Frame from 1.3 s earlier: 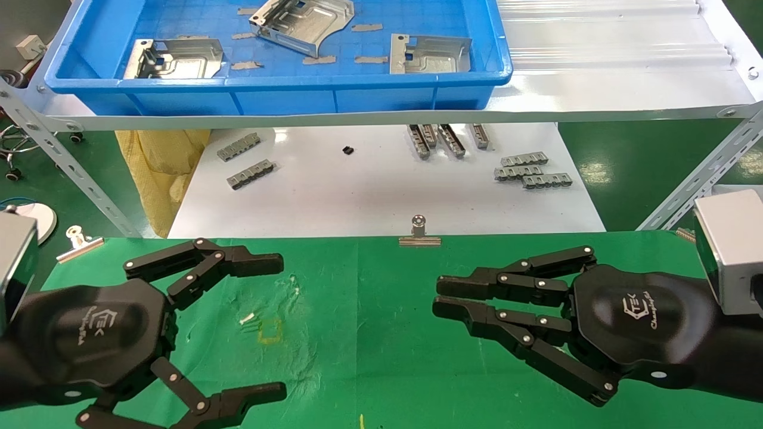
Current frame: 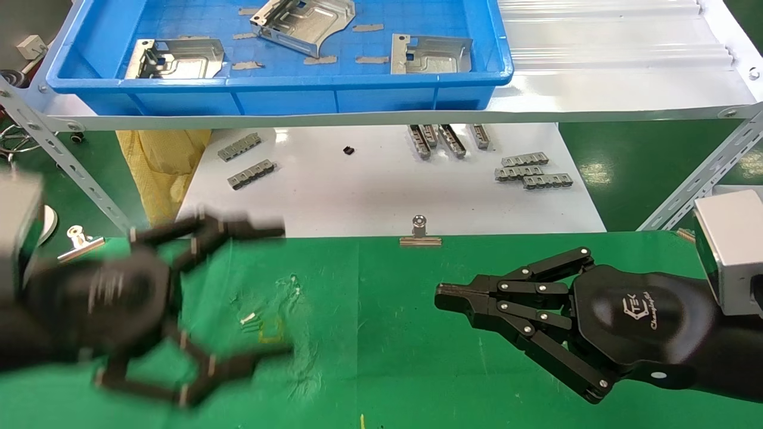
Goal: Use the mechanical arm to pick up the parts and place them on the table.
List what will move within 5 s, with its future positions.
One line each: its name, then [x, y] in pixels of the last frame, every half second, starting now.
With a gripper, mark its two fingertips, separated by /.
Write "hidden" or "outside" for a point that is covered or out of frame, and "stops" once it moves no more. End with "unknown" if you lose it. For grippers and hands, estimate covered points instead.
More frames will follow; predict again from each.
stamped silver metal bracket: [304, 20] [304, 20] [304, 20] [305, 21] [306, 22] [308, 23] [322, 0] [354, 46] [300, 219] [267, 331] [268, 332]
left gripper: [285, 230]/[292, 349] [298, 0]/[325, 62] [298, 0]/[308, 11] [294, 1]/[299, 12] [290, 2]/[290, 14] [286, 4]/[281, 15] outside [349, 0]/[348, 12] [306, 175]/[304, 189] [283, 288]/[280, 304] [286, 289]/[284, 309]
right gripper: [436, 291]/[435, 300] [436, 291]/[435, 300] [439, 278]/[433, 315] [447, 268]/[438, 330] [455, 258]/[443, 346] [464, 248]/[448, 362] stops

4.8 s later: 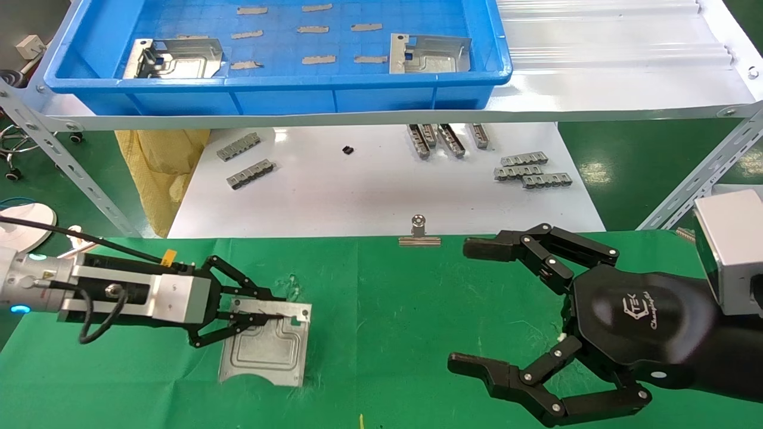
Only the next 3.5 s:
stamped silver metal bracket: [267, 342] [271, 317] stops
left gripper: [286, 300]/[284, 316] [285, 273]/[285, 298] [258, 229]/[267, 280] [252, 223]/[266, 288] [262, 213]/[279, 286] [268, 216]/[283, 300] [276, 238]/[285, 344] [287, 278]/[286, 417]

